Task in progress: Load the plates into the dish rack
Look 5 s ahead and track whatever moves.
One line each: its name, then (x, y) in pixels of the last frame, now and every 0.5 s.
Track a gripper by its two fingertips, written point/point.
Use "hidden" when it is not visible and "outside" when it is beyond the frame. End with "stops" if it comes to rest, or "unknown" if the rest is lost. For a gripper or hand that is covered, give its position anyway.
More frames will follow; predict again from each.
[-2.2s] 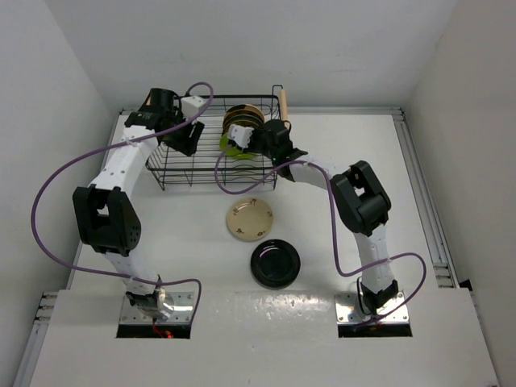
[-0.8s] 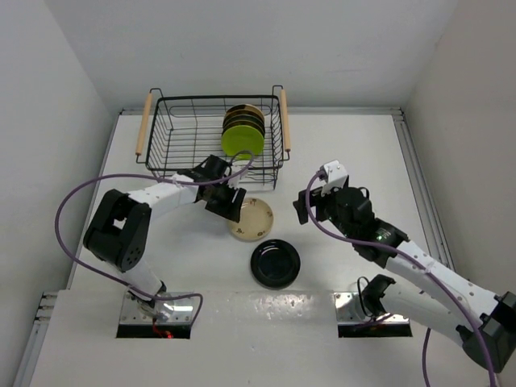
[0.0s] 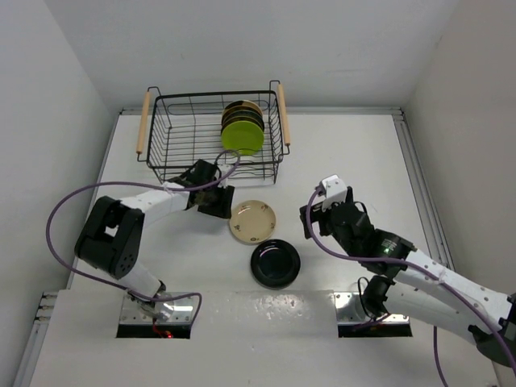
beige patterned plate: (252, 222) (256, 221) (257, 225) (255, 230) (252, 185) (245, 118) (237, 124) (243, 132) (244, 138) (243, 142) (243, 143)
black plate: (275, 264) (275, 264) (277, 268) (281, 278) stops
robot's left gripper: (219, 213)/(231, 217) (222, 226)/(235, 229) (239, 226)/(242, 227) (238, 222)/(238, 222) (244, 174)/(244, 174) (230, 92)/(230, 92) (230, 106)/(230, 106) (239, 114)/(239, 114) (238, 123)/(238, 123) (239, 129)/(240, 134) (227, 96)/(237, 116)
robot's right gripper: (301, 215)/(329, 203) (299, 215)/(326, 200) (300, 216)/(327, 201) (296, 216)/(322, 200) (286, 210)/(311, 189) (300, 190)/(327, 172) (297, 177)/(321, 160) (296, 177)/(320, 160) (301, 176)/(326, 159) (303, 185)/(327, 167) (293, 239)/(311, 225)

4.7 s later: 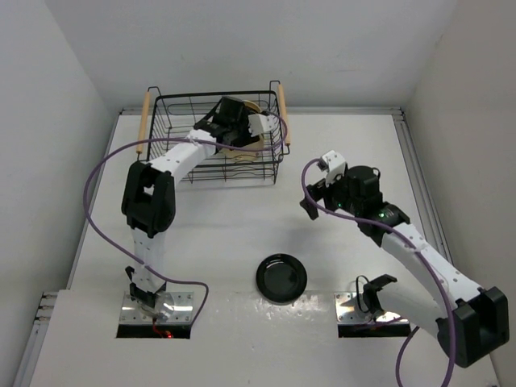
black plate: (281, 278) (281, 278) (280, 279) (265, 255) (240, 145) (237, 117) (238, 135) (240, 142) stops
robot's left gripper: (235, 122)/(241, 139) (209, 87)/(224, 107) (175, 136)/(194, 151) (153, 140)/(174, 152) (137, 140)/(159, 148) (136, 141)/(157, 148) (137, 141)/(158, 148) (136, 141)/(158, 148) (137, 141)/(158, 148) (124, 128)/(145, 132) (141, 129)/(148, 130)
robot's right gripper: (300, 202)/(323, 186) (290, 255)/(304, 244) (292, 278)/(301, 273) (291, 264)/(292, 263) (262, 129)/(263, 128) (253, 113)/(254, 112) (246, 123)/(247, 122) (251, 133)/(251, 132) (247, 142)/(252, 125) (270, 98)/(290, 90) (278, 128)/(287, 128)

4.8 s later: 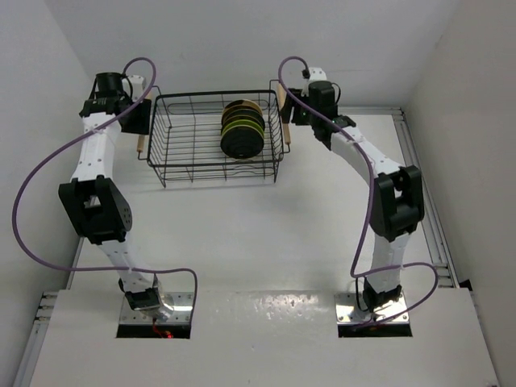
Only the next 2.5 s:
robot's left gripper: (131, 129)/(148, 131) (145, 127)/(148, 127) (146, 125)/(149, 125) (135, 122)/(150, 124) (75, 123)/(99, 123) (90, 186)/(110, 183)
robot's right gripper: (282, 112)/(299, 112) (280, 134)/(284, 135) (282, 137)/(287, 139) (273, 134)/(298, 137) (359, 129)/(386, 142) (360, 182)/(384, 200)

